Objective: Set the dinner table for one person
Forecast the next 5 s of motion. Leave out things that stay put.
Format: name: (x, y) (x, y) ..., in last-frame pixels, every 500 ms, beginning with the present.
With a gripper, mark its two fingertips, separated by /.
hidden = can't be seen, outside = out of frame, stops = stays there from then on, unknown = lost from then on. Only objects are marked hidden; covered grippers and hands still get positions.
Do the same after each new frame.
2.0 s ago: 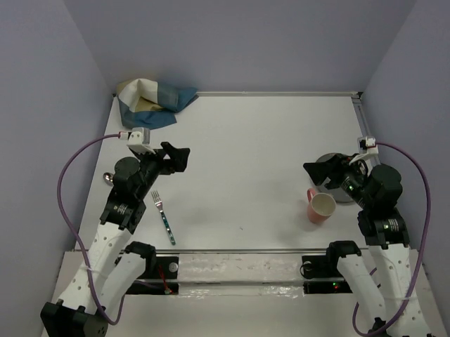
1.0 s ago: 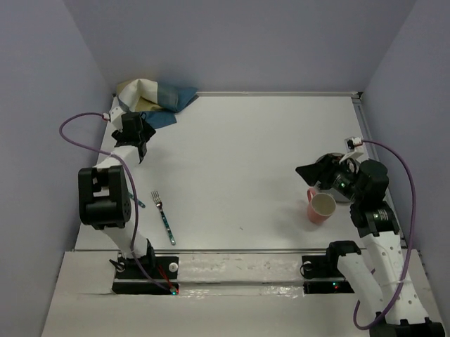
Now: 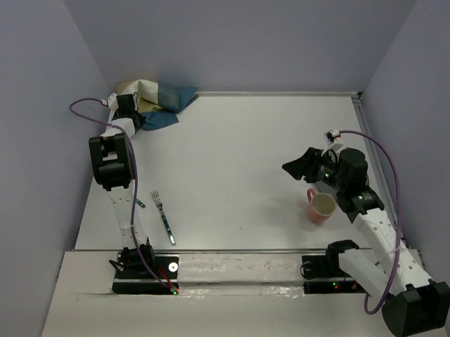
blue, tan and white placemat: (152, 104) (174, 109) (203, 119) (215, 126) (215, 127) (215, 127) (219, 125) (225, 116) (226, 149) (228, 151) (230, 152)
robot's left gripper: (140, 123)/(140, 123) (180, 129)/(180, 129) (225, 144)/(229, 143) (208, 146)/(226, 141) (179, 154)/(193, 144) (178, 151)/(191, 141) (183, 138)/(185, 137) (186, 105)/(186, 105) (178, 134)/(201, 129) (174, 175)/(186, 170) (173, 184)/(185, 178)
robot's right gripper: (282, 166)/(290, 166) (281, 158)/(292, 160) (277, 152)/(290, 154) (260, 145)/(271, 148) (256, 143)/(267, 146) (260, 142)/(262, 143) (264, 139)/(264, 139) (268, 133)/(268, 133) (281, 150)/(281, 150) (284, 154)/(284, 154) (286, 160)/(286, 160)

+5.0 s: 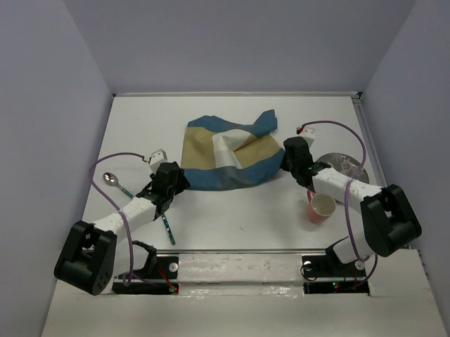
blue, tan and white placemat: (230, 152) (231, 154) (232, 153) (226, 142) (233, 124) (236, 91) (232, 127) (230, 141) (230, 145) (232, 148) (233, 149)
robot's left gripper: (173, 184)/(185, 178) (177, 186)/(184, 183) (182, 171)/(182, 171) (168, 115)/(168, 115) (177, 94)/(177, 94) (160, 64)/(160, 64) (178, 158)/(178, 158) (175, 167)/(175, 167) (172, 172)/(174, 169) (168, 171)/(174, 167) (166, 155)/(175, 150)
robot's right gripper: (286, 160)/(286, 160) (287, 164)/(287, 164) (288, 161)/(288, 161) (309, 122)/(309, 122) (299, 93)/(299, 93) (316, 59)/(316, 59) (287, 155)/(287, 155) (288, 167)/(288, 167) (286, 170)/(286, 170) (288, 169)/(288, 169) (281, 166)/(282, 166)

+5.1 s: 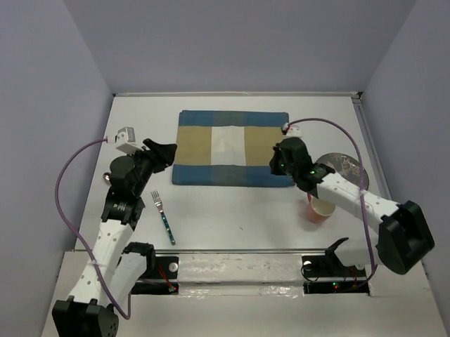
pink mug: (321, 207) (321, 207) (321, 207) (321, 207) (321, 207) (321, 207) (321, 207) (320, 207) (319, 202) (310, 175) (275, 121)
robot's left gripper: (164, 148)/(175, 144) (156, 146)/(178, 147) (160, 148)/(182, 150) (160, 148)/(182, 150) (164, 149)/(186, 153) (174, 153)/(195, 159) (178, 156)/(198, 165) (180, 159)/(200, 169) stops
robot's right gripper: (269, 163)/(269, 163) (221, 173)/(221, 173) (221, 178)/(221, 178) (222, 180)/(222, 180) (246, 152)/(246, 152) (301, 168)/(301, 168) (308, 192)/(315, 194) (308, 197)/(315, 198) (310, 199)/(310, 199) (307, 168)/(307, 168) (269, 119)/(269, 119)

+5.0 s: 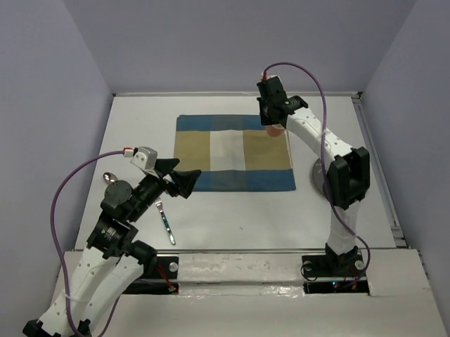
grey reindeer plate: (340, 178) (340, 178) (340, 178) (340, 178) (340, 178) (340, 178) (340, 178) (339, 176) (338, 171) (329, 153) (283, 137)
robot's right gripper: (269, 119)/(269, 119) (271, 111)/(271, 111) (269, 113)/(269, 113) (271, 114)/(271, 114) (270, 116)/(270, 116) (275, 107)/(285, 107) (362, 177)/(364, 182) (355, 190)/(356, 202) (345, 188)/(345, 188) (350, 175)/(350, 175) (285, 148)/(285, 148)

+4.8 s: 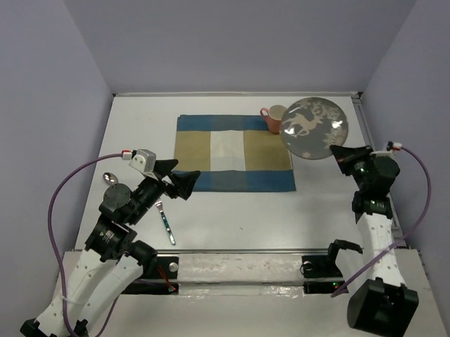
grey reindeer plate: (314, 128) (237, 150) (224, 150) (222, 152) stops
fork with teal handle: (164, 217) (164, 217) (164, 217) (164, 217) (164, 217) (164, 217) (164, 217) (164, 217) (162, 217) (167, 206) (176, 183)
robot's left gripper: (178, 160)/(199, 170) (174, 158)/(196, 166) (175, 158)/(197, 166) (175, 158)/(197, 166) (175, 158)/(197, 166) (168, 155)/(190, 161) (144, 156)/(169, 153) (131, 160)/(155, 151) (128, 160)/(152, 151) (130, 160)/(154, 151) (133, 160)/(157, 152)
robot's right gripper: (329, 146)/(329, 146) (257, 153)/(257, 153) (243, 154)/(243, 154) (238, 156)/(238, 156) (235, 154)/(241, 161) (237, 158)/(249, 165) (178, 202)/(190, 197) (167, 215)/(177, 207) (162, 222)/(167, 217) (168, 212)/(169, 211) (185, 151)/(187, 151)

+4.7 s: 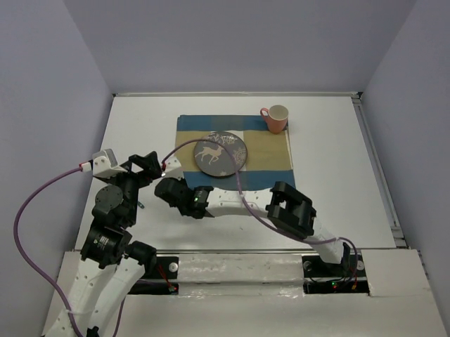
fork with teal handle: (173, 194) (179, 173) (185, 153) stops
robot's left gripper: (130, 160)/(154, 151) (136, 160)/(159, 153) (137, 160)/(161, 153) (137, 160)/(161, 153) (136, 160)/(160, 153) (125, 155)/(149, 148) (101, 154)/(124, 147) (113, 162)/(137, 147) (108, 191)/(125, 173) (122, 200)/(135, 185) (126, 188)/(126, 188)
robot's right gripper: (173, 190)/(174, 190) (188, 139)/(189, 139) (186, 153)/(187, 153) (185, 155)/(186, 155) (183, 155)/(188, 155) (165, 161)/(173, 159) (127, 193)/(140, 184) (155, 194)/(164, 188) (190, 198)/(199, 193) (211, 191)/(220, 186) (214, 189)/(223, 184)

